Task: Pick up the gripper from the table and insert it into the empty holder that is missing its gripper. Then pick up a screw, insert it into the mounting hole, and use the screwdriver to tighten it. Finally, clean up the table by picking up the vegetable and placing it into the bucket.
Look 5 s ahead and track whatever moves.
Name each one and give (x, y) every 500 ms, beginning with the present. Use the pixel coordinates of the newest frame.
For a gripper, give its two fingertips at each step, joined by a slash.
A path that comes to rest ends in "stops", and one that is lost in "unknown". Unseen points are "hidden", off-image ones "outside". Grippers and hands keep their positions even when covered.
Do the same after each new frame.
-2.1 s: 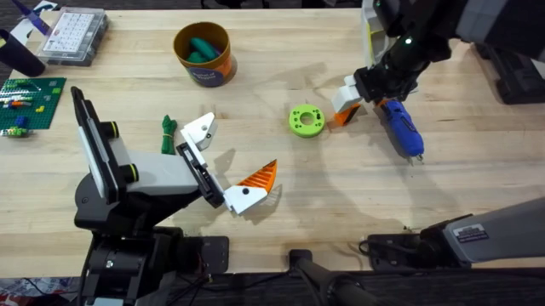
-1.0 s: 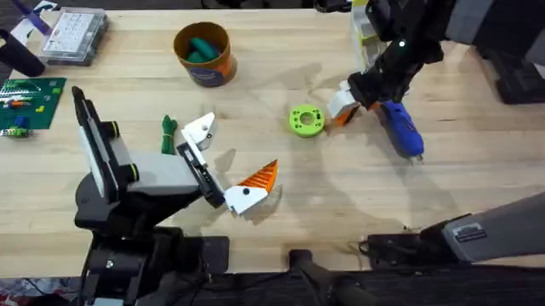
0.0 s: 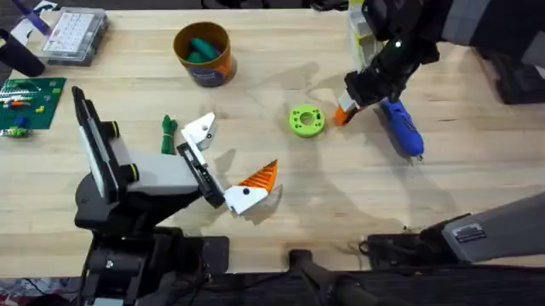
orange gripper finger: (347, 114) (352, 94) (369, 70) (381, 44) (350, 33) (314, 26) (287, 24) (282, 41) (276, 55) (256, 95) (250, 111)
robot's right gripper: (349, 111)/(349, 111) (354, 99)/(354, 99) (374, 69)/(374, 69) (388, 50)/(388, 50) (364, 28)/(364, 28) (312, 40)/(312, 40) (300, 15)/(300, 15) (297, 44)/(297, 44) (296, 55)/(296, 55) (273, 93)/(273, 93) (258, 112)/(258, 112)

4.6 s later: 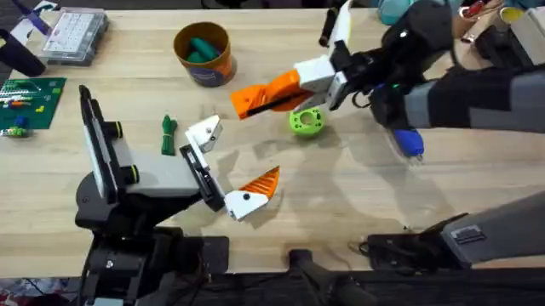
orange gripper finger: (254, 99) (249, 113) (244, 127) (240, 133) (238, 131) (235, 133) (232, 133) (229, 132) (226, 131) stops
robot's right gripper: (270, 97)/(270, 97) (258, 112)/(258, 112) (261, 124)/(261, 124) (255, 128)/(255, 128) (252, 128)/(252, 128) (251, 130)/(251, 130) (246, 131)/(246, 131) (242, 129)/(242, 129) (239, 130)/(239, 130) (237, 128)/(237, 128) (232, 127)/(232, 127)

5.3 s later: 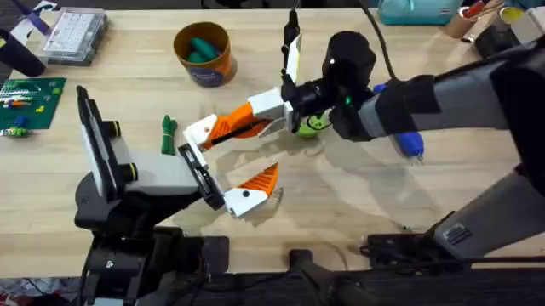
robot's right gripper: (231, 128)/(231, 128) (231, 126)/(231, 126) (228, 123)/(228, 123) (223, 122)/(223, 122) (222, 121)/(222, 121) (222, 122)/(222, 122) (224, 124)/(224, 124) (224, 124)/(224, 124) (215, 114)/(228, 138) (215, 112)/(228, 136) (259, 80)/(269, 109)

